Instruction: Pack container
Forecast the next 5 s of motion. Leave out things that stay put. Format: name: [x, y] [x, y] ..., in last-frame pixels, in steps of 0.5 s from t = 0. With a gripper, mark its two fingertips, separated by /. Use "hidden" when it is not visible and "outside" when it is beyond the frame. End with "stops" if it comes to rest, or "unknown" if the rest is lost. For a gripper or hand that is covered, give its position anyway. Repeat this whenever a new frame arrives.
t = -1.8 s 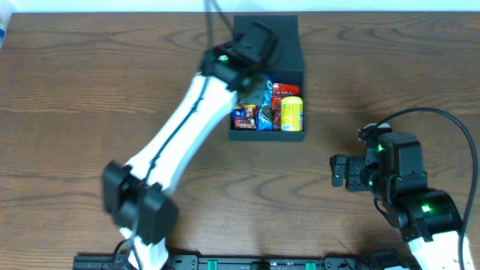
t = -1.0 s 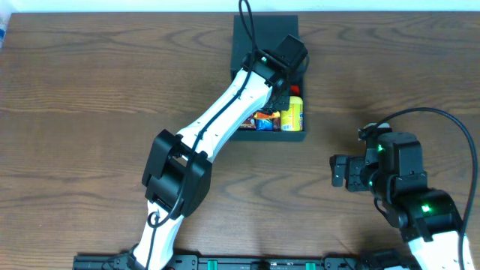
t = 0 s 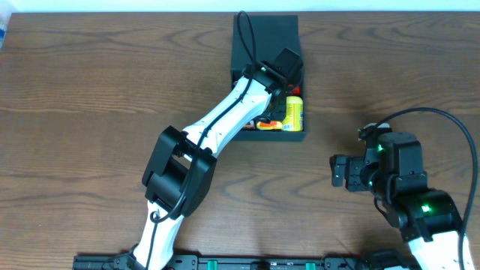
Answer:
left gripper: [265, 100]/[279, 106] [260, 90]/[268, 94] [237, 104]/[243, 107] [208, 120]/[212, 122] [202, 78]/[205, 81] [224, 26]/[227, 30] [222, 25]/[224, 29] [235, 30]/[237, 33] [251, 36]/[254, 39] [256, 35]/[260, 37] [258, 32]/[262, 34]
right gripper: [332, 160]/[369, 137] [332, 160]/[369, 137] [332, 160]/[369, 137] [332, 160]/[369, 137] [332, 160]/[369, 137] [328, 157]/[365, 135] [313, 141]/[358, 126] [305, 136]/[350, 121] stops

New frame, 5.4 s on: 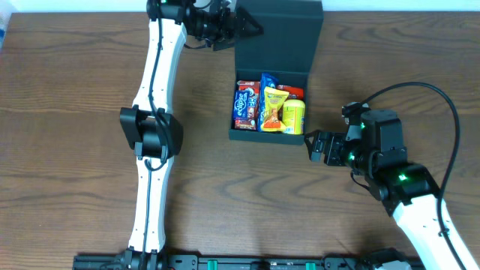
dark green box with hinged lid: [273, 72] [272, 85] [270, 98] [269, 109] stops
left gripper: [259, 29]/[263, 31] [254, 25]/[257, 27] [249, 21]/[251, 24] [239, 23]/[241, 27] [212, 52]/[215, 54] [184, 81]/[188, 82] [178, 112]/[182, 113] [186, 144]/[190, 145] [208, 153]/[212, 154] [223, 153]/[226, 154] [231, 147]/[235, 149]
right gripper: [305, 137]/[347, 120] [303, 131]/[346, 117] [302, 126]/[345, 115] [301, 121]/[343, 112] [300, 117]/[332, 109] [300, 114]/[321, 107] [297, 112]/[309, 107] [293, 111]/[297, 109] stops

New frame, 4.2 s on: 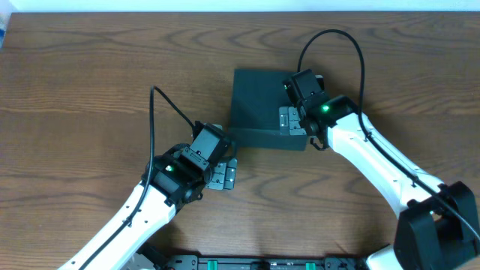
left gripper: [217, 156]/[221, 157] [226, 151]/[230, 152] [235, 145]/[238, 147] [243, 140]/[246, 142] [248, 137]/[251, 139] [249, 135]/[253, 136] [233, 127]/[237, 129] [206, 116]/[210, 117] [187, 108]/[190, 109] [195, 112]/[199, 112] [205, 115]/[209, 115]
right gripper: [293, 113]/[297, 110] [293, 113]/[297, 111] [293, 114]/[297, 112] [293, 115]/[297, 113] [293, 115]/[297, 113] [293, 115]/[297, 113] [304, 110]/[309, 108] [324, 101]/[329, 100] [338, 93]/[343, 92] [329, 93]/[333, 92] [324, 89]/[328, 89]

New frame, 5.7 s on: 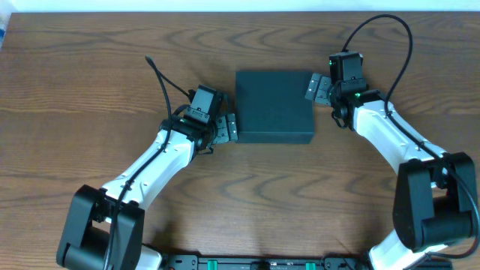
left gripper: [215, 119]/[219, 120] [211, 118]/[215, 119] [194, 124]/[205, 126] [156, 151]/[197, 155] [117, 173]/[181, 177] [106, 182]/[176, 187] stops
right gripper: [323, 85]/[328, 84] [327, 84]/[336, 83] [340, 91]/[377, 90] [350, 152]/[415, 148] [360, 182]/[428, 179] [375, 195]/[441, 192] [372, 202]/[433, 194] [372, 196]/[431, 191] [367, 187]/[424, 187] [356, 190]/[403, 189] [351, 196]/[393, 195]

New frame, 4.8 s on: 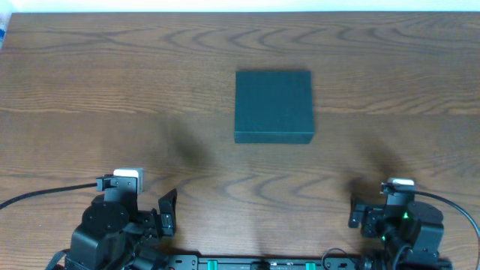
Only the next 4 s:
left gripper: [106, 184]/[175, 189] [106, 184]/[175, 189] [104, 186]/[173, 189] [102, 192]/[165, 192] [119, 193]/[174, 195] [124, 196]/[176, 198] [129, 200]/[178, 201] stops

